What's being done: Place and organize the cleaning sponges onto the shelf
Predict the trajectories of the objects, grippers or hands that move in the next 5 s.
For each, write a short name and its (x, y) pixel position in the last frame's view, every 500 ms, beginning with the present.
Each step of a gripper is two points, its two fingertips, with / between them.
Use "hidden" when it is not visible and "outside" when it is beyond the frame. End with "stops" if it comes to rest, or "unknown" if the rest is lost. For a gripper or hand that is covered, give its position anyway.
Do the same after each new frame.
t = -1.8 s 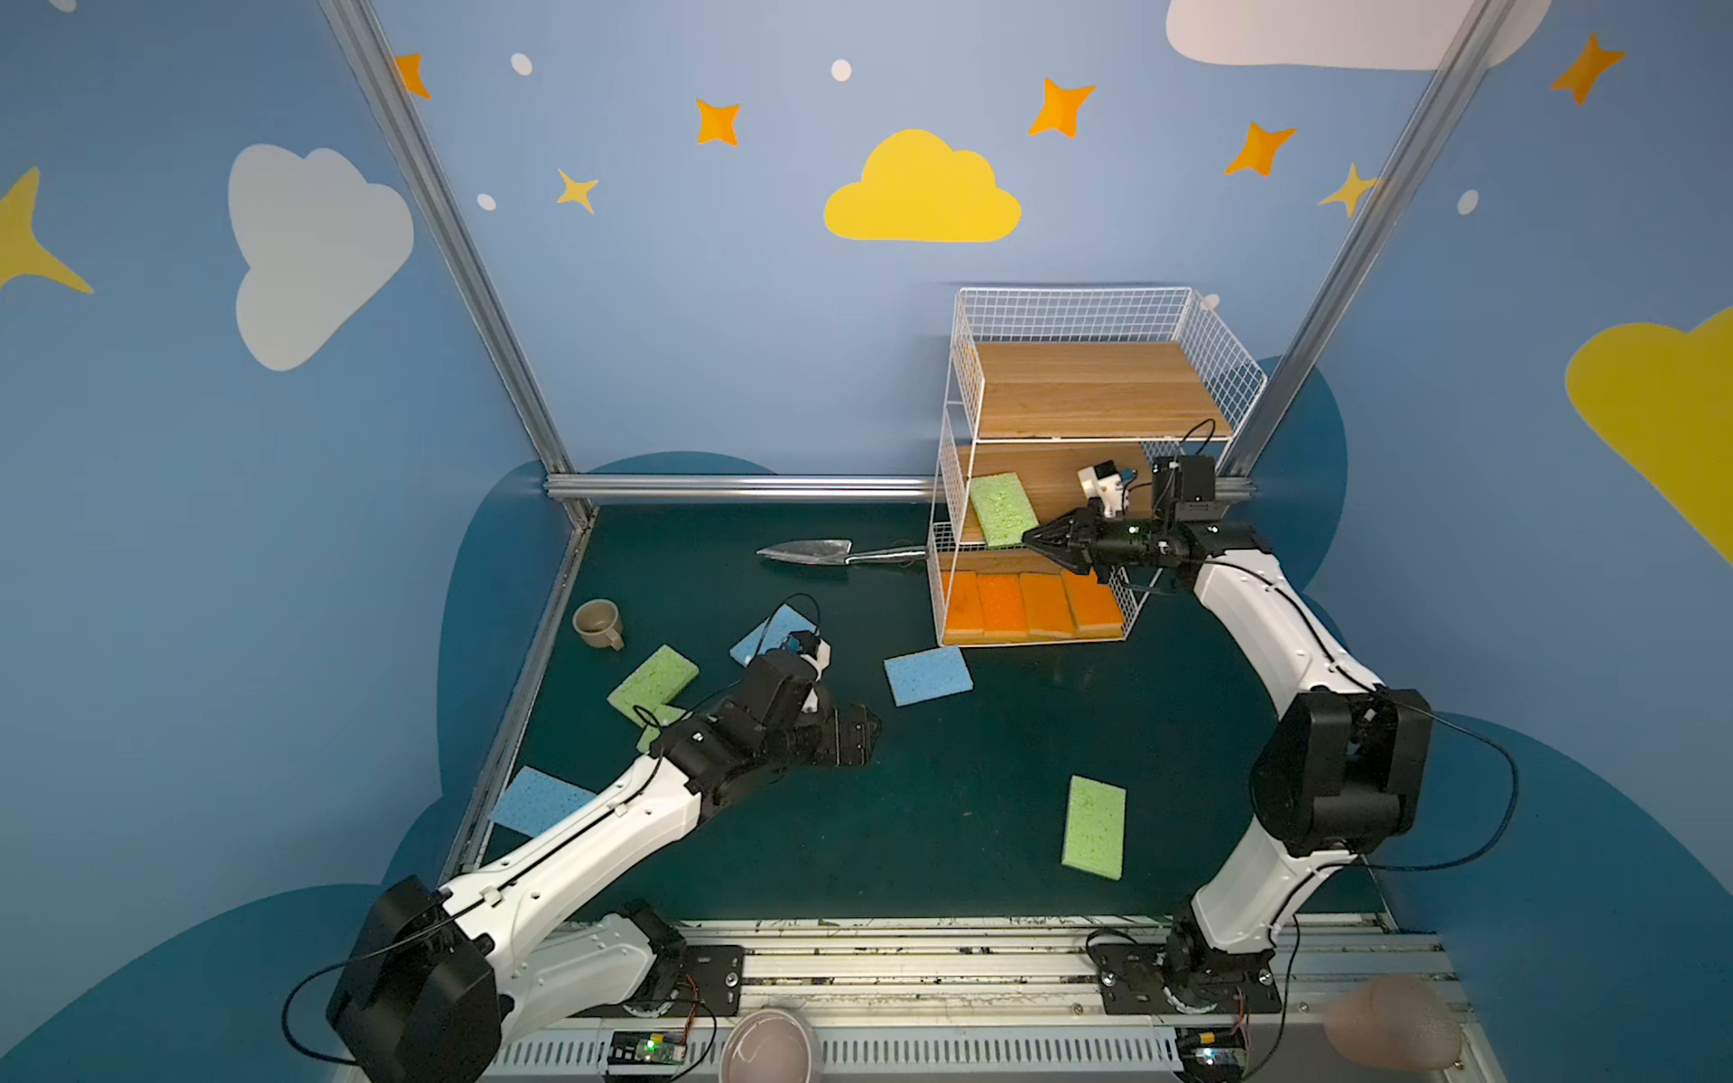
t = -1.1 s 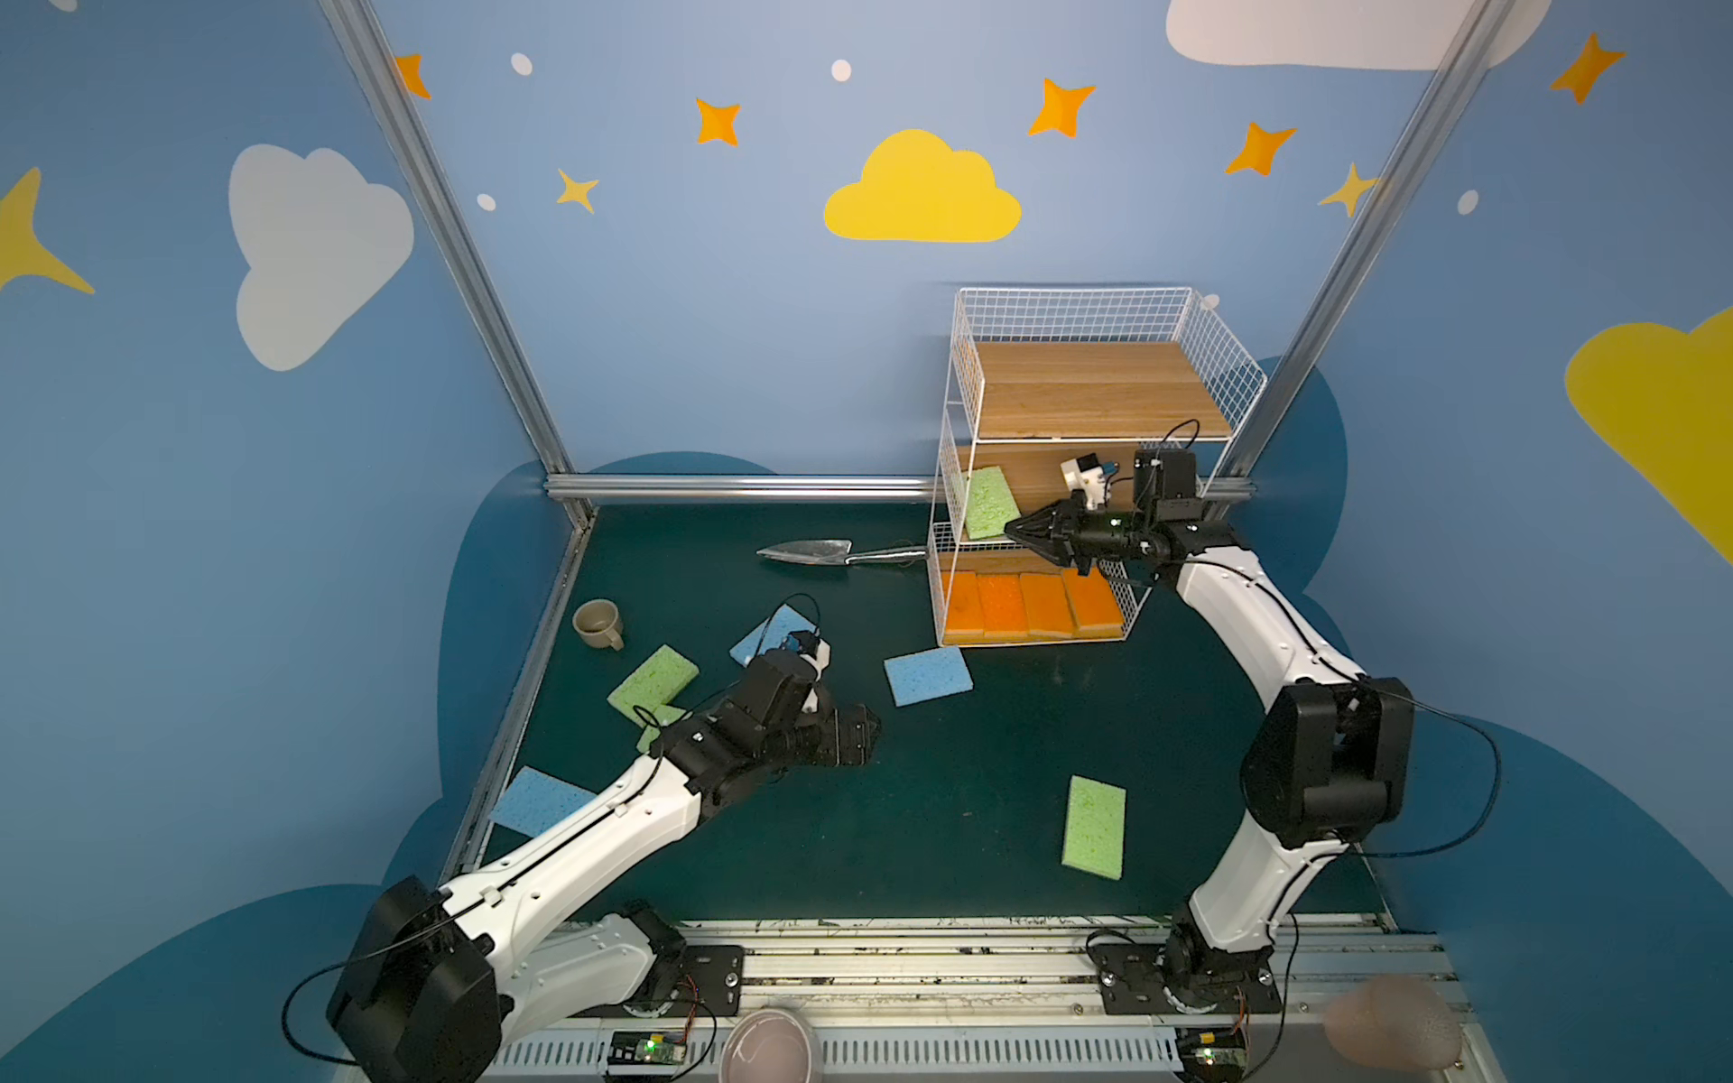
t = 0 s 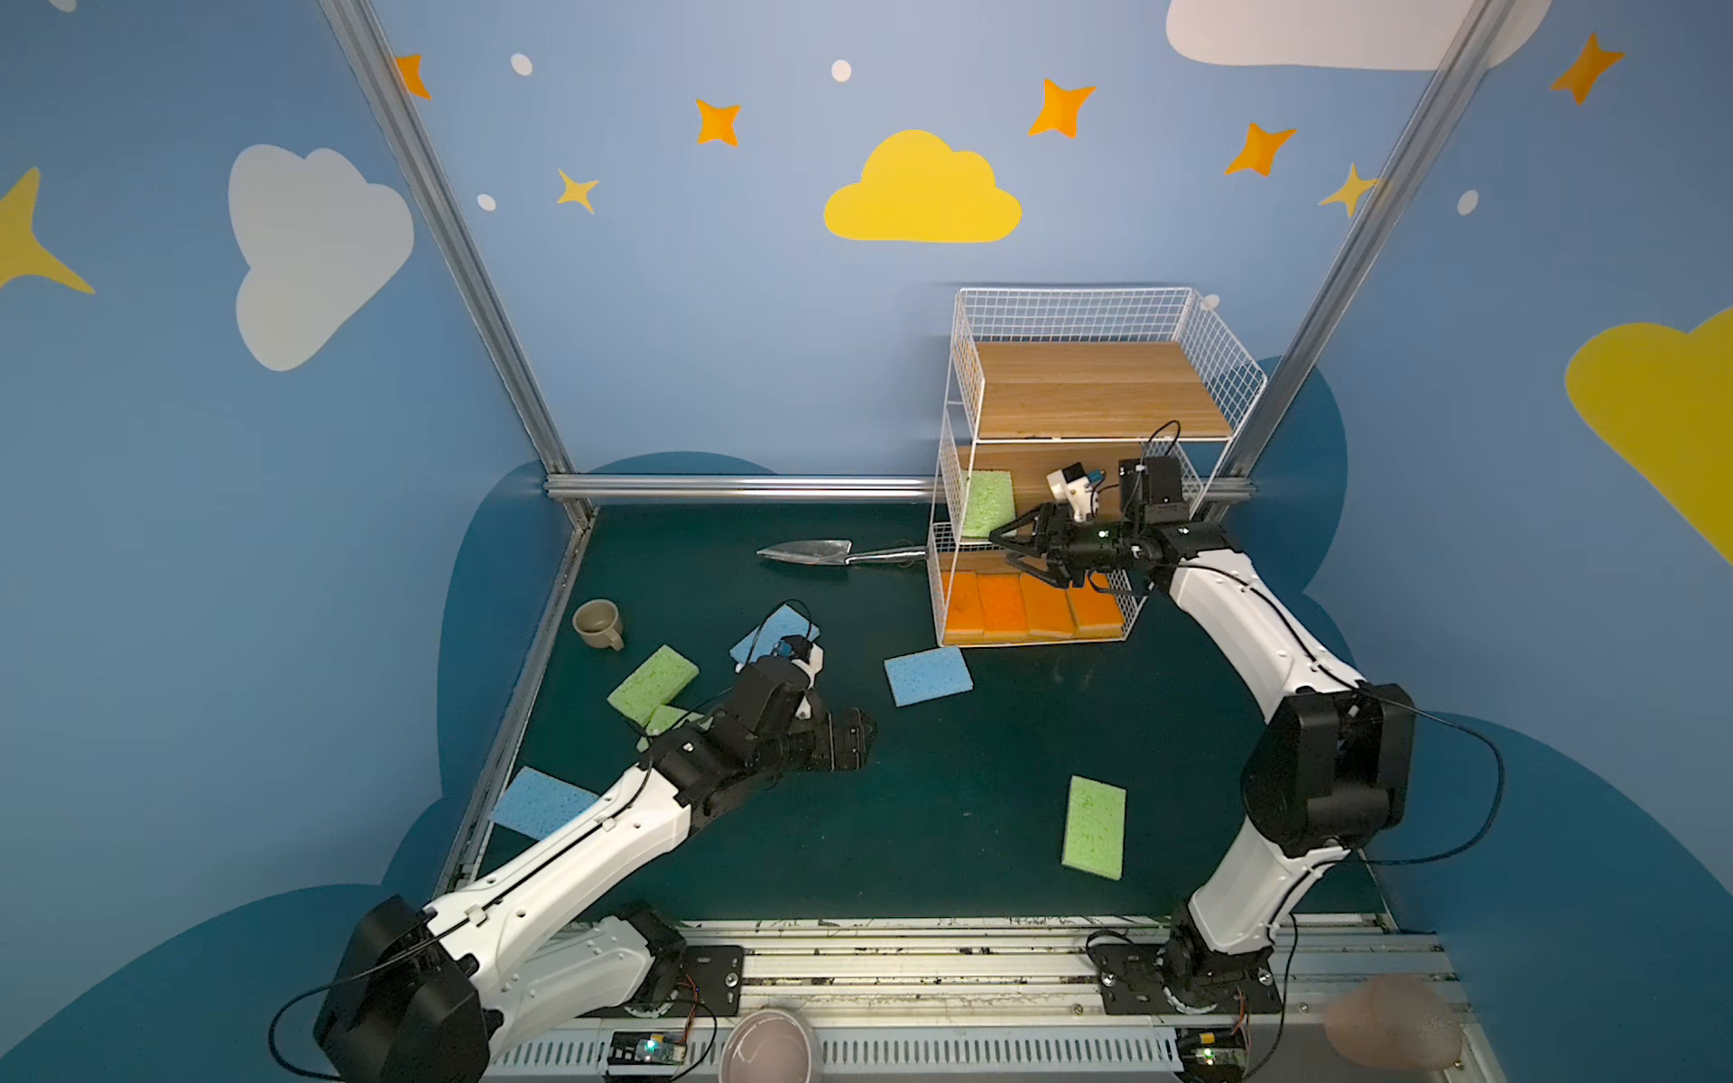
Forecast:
green sponge: (1094, 826) (1094, 826) (1094, 826) (1094, 826) (1095, 834) (1068, 811) (987, 738) (932, 711) (916, 712) (907, 705) (903, 700)
left gripper: (875, 728)/(872, 750) (917, 756)/(911, 770) (987, 783)/(977, 794) (1082, 810)/(1069, 821) (1087, 815)/(1077, 825) (1054, 792)/(1048, 800) (969, 727)/(966, 733) (916, 706)/(913, 711) (900, 706)/(897, 712) (891, 700)/(888, 707) (886, 695)/(884, 703)
right gripper: (988, 533)/(1007, 558) (1020, 596)/(1041, 620) (1060, 653)/(1081, 676) (1107, 706)/(1129, 725) (1113, 713)/(1133, 731) (1105, 712)/(1124, 731) (1051, 705)/(1069, 723) (966, 707)/(981, 722) (937, 720)/(950, 732) (927, 720)/(938, 731) (922, 717)/(931, 727)

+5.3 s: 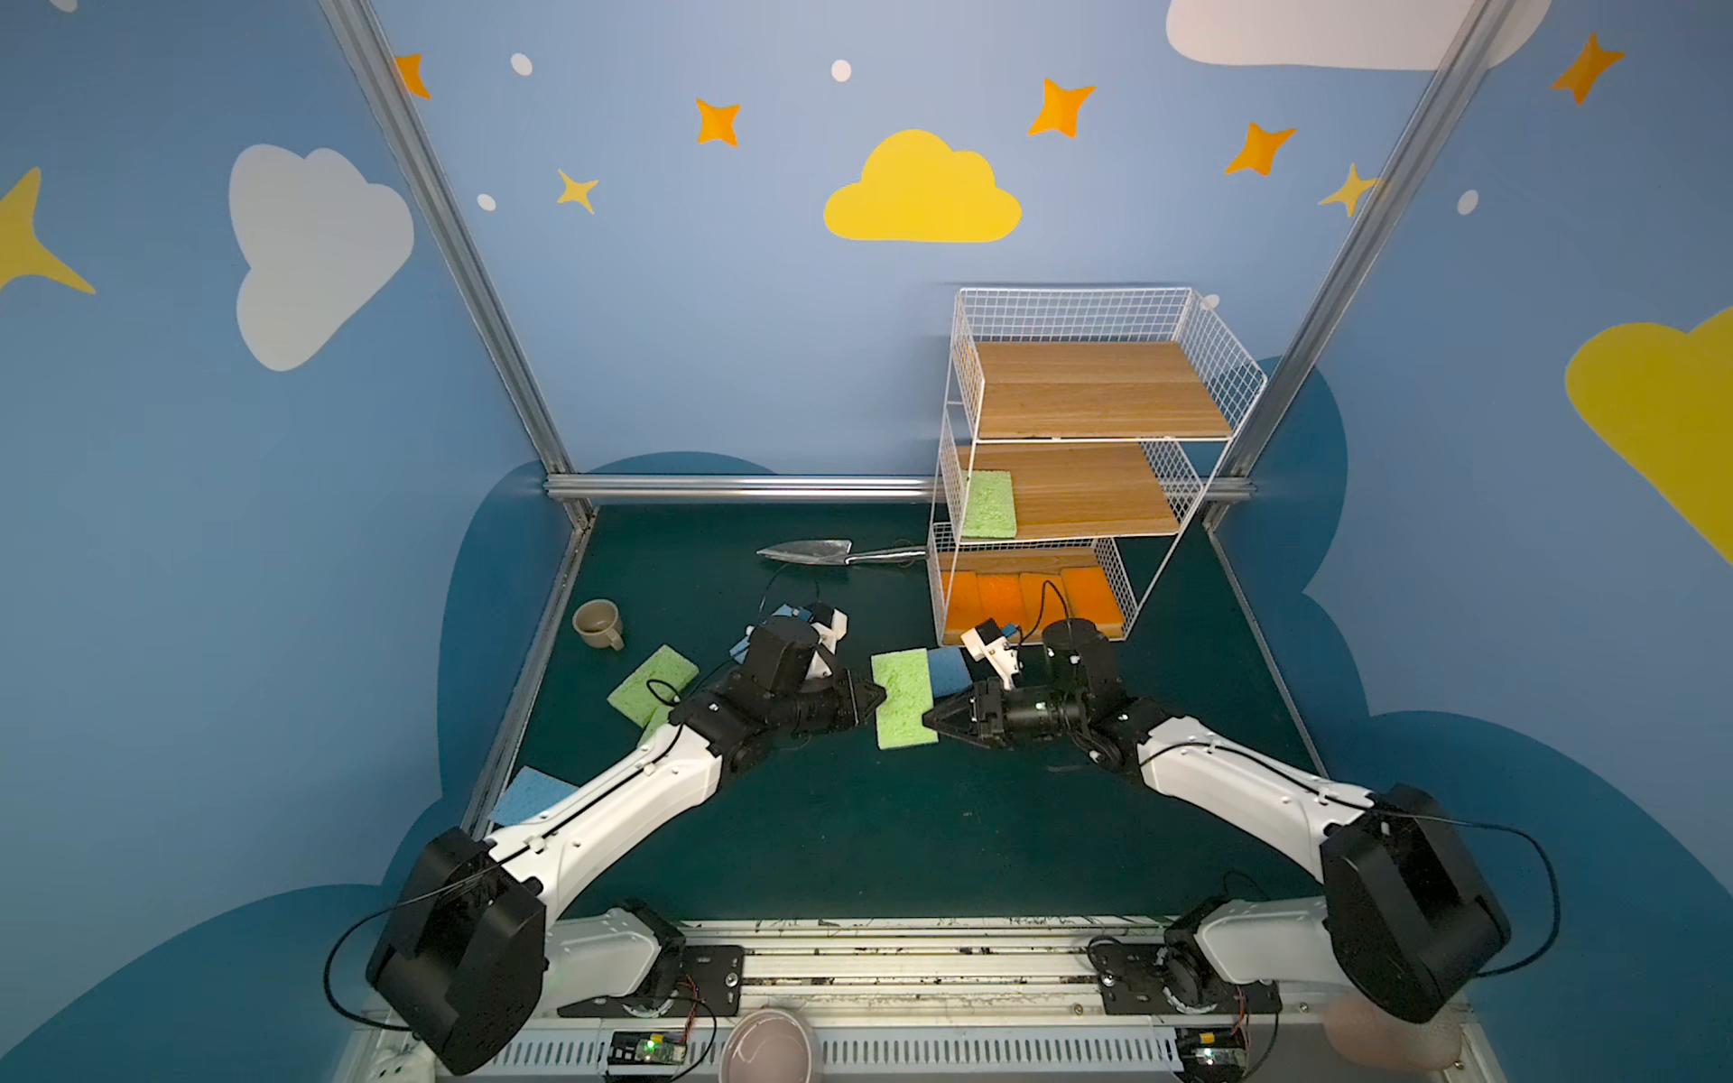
green sponge: (904, 699) (907, 690) (990, 599) (1034, 543) (1052, 515) stops
right gripper: (921, 715)/(929, 723) (929, 712)/(934, 720) (1007, 624)/(1013, 632) (1050, 569)/(1055, 577) (1066, 538)/(1071, 546) (1074, 523)/(1082, 538) (1078, 520)/(1088, 547) (1064, 579)/(1083, 601) (1056, 562)/(1075, 583) (1058, 541)/(1075, 560) (1053, 536)/(1069, 557)

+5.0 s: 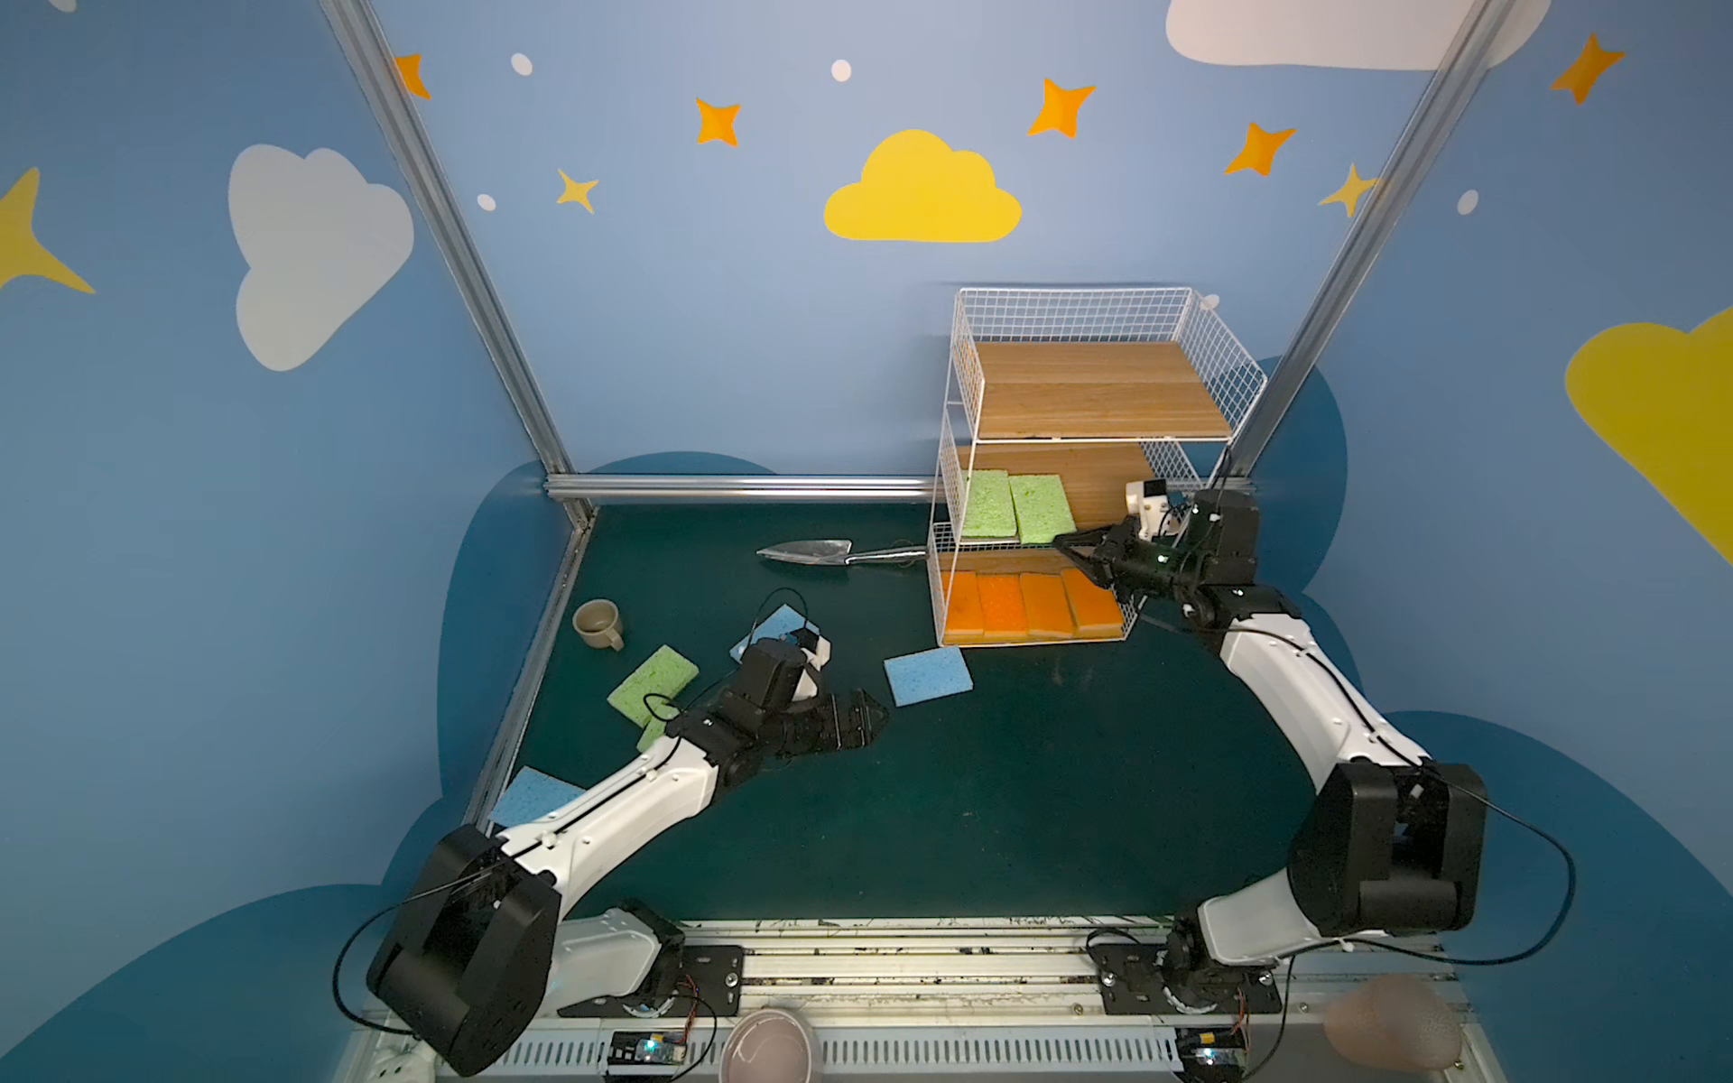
green sponge: (685, 736) (685, 736) hidden hidden (698, 733) (731, 729) (879, 730) (895, 727) (894, 726) (890, 725) (885, 715)
left gripper: (885, 709)/(877, 731) (888, 709)/(880, 731) (869, 698)/(863, 721) (828, 685)/(826, 710) (778, 684)/(780, 710) (804, 692)/(800, 721) (948, 707)/(935, 727) (932, 703)/(923, 725) (875, 721)/(873, 743) (836, 744)/(838, 766) (829, 742)/(832, 764)
right gripper: (1053, 536)/(1070, 558) (1048, 534)/(1065, 553) (1041, 530)/(1057, 551) (1029, 543)/(1046, 564) (1007, 612)/(1025, 632) (992, 678)/(1009, 695) (1012, 737)/(1026, 756) (998, 757)/(1008, 775) (957, 755)/(967, 771) (922, 737)/(935, 752) (918, 736)/(926, 745)

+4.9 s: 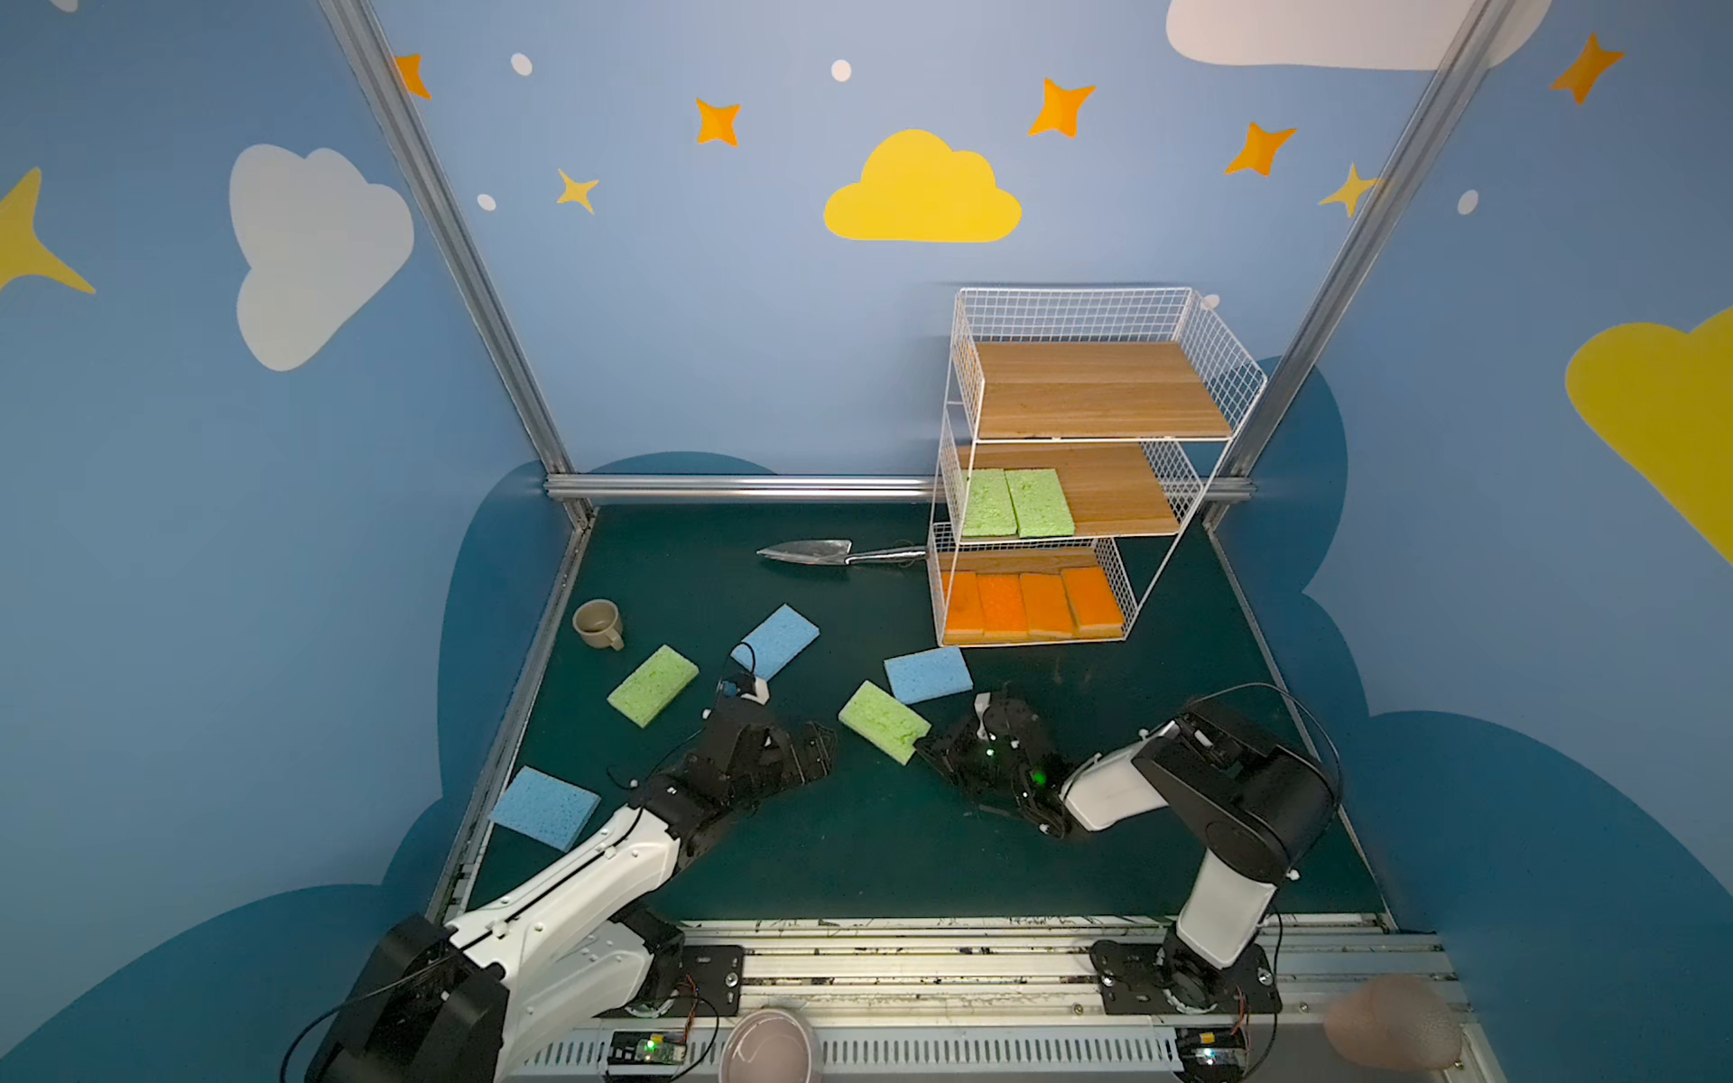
green sponge: (883, 720) (899, 680) (974, 633) (1049, 586) (1124, 539) (1124, 512) (1116, 487) (1097, 490) stops
right gripper: (915, 742)/(923, 750) (934, 701)/(940, 709) (1004, 662)/(1006, 671) (1073, 622)/(1073, 632) (1143, 582)/(1140, 593) (1137, 552)/(1135, 563) (1126, 523)/(1124, 533) stops

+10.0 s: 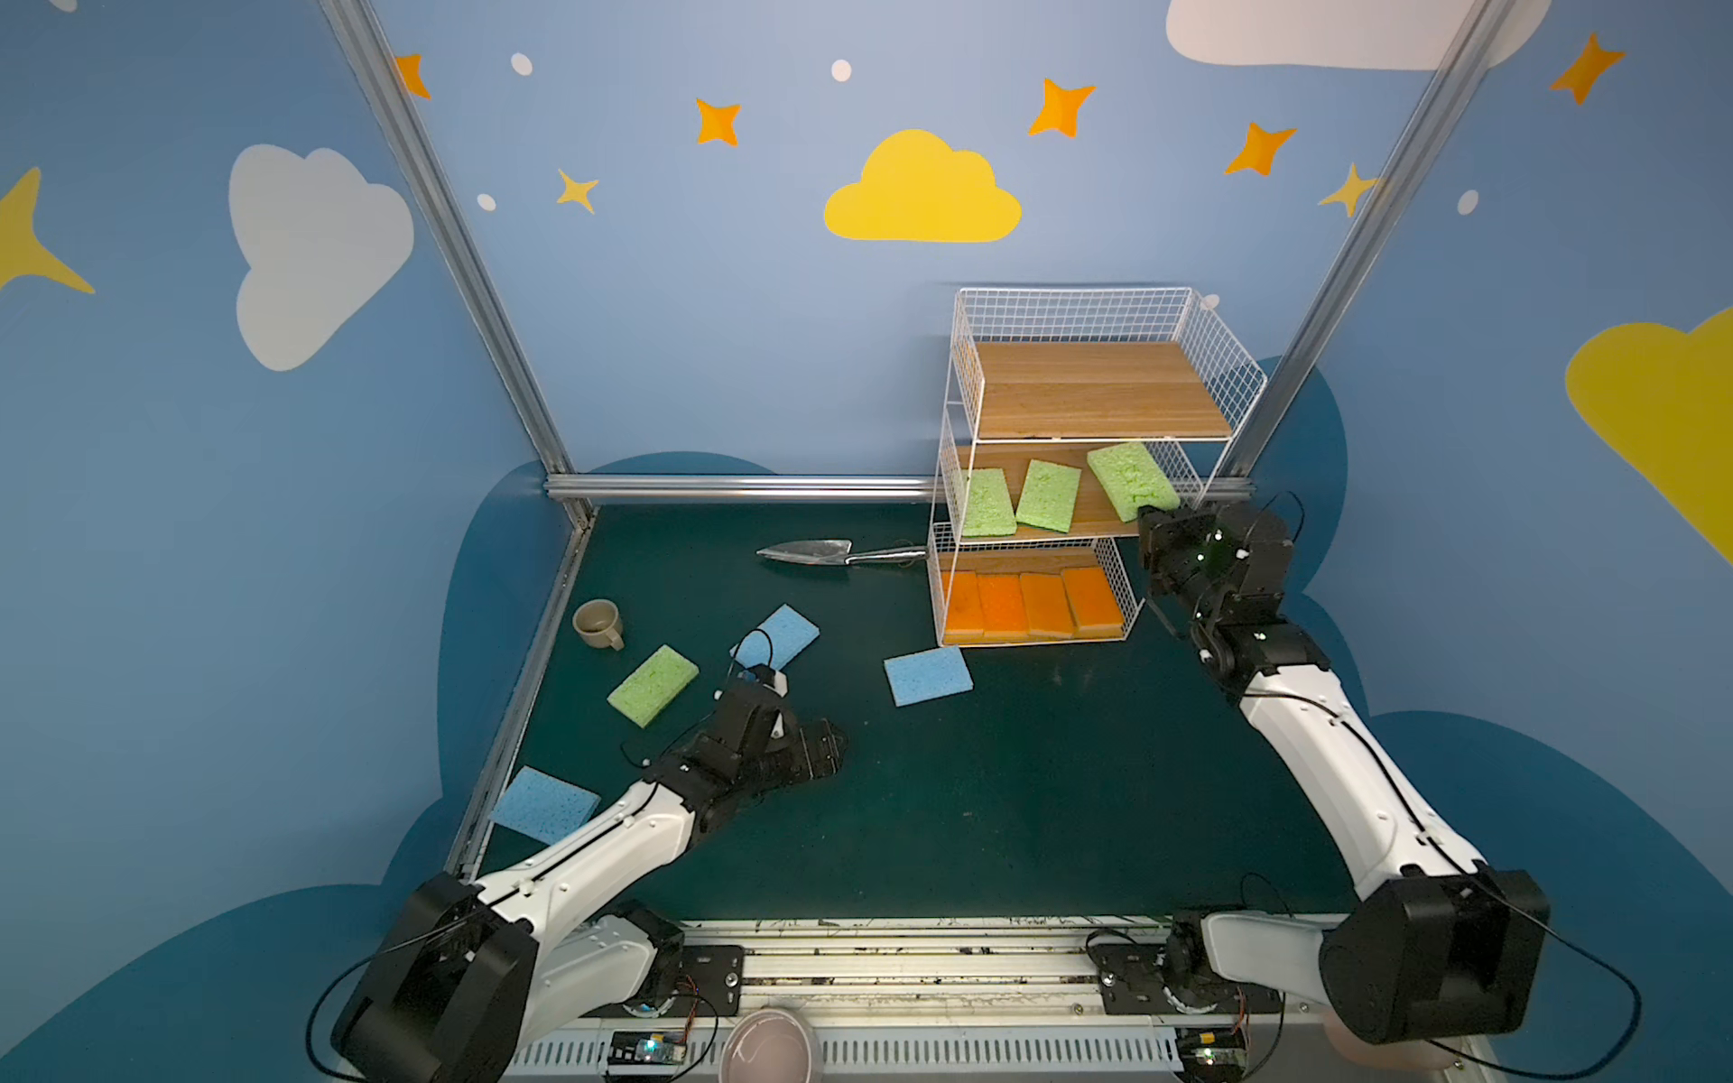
green sponge: (1132, 482) (1126, 498) (1119, 498) (1111, 497) (1099, 490) stops
left gripper: (842, 736)/(839, 758) (839, 739)/(839, 761) (839, 739)/(839, 761) (840, 739)/(840, 761) (843, 739)/(841, 761) (842, 739)/(841, 761) (837, 736)/(837, 758) (785, 674)/(793, 701) (690, 658)/(701, 677) (691, 638)/(688, 658) (701, 653)/(696, 666)
right gripper: (1143, 506)/(1140, 517) (1135, 520)/(1132, 531) (1126, 518)/(1123, 529) (1116, 516)/(1114, 527) (1106, 511)/(1103, 524) (1099, 512)/(1096, 524) (1086, 498)/(1091, 536) (1097, 512)/(1099, 550) (1064, 601)/(1083, 634) (1038, 663)/(1054, 690) (1032, 663)/(1048, 690)

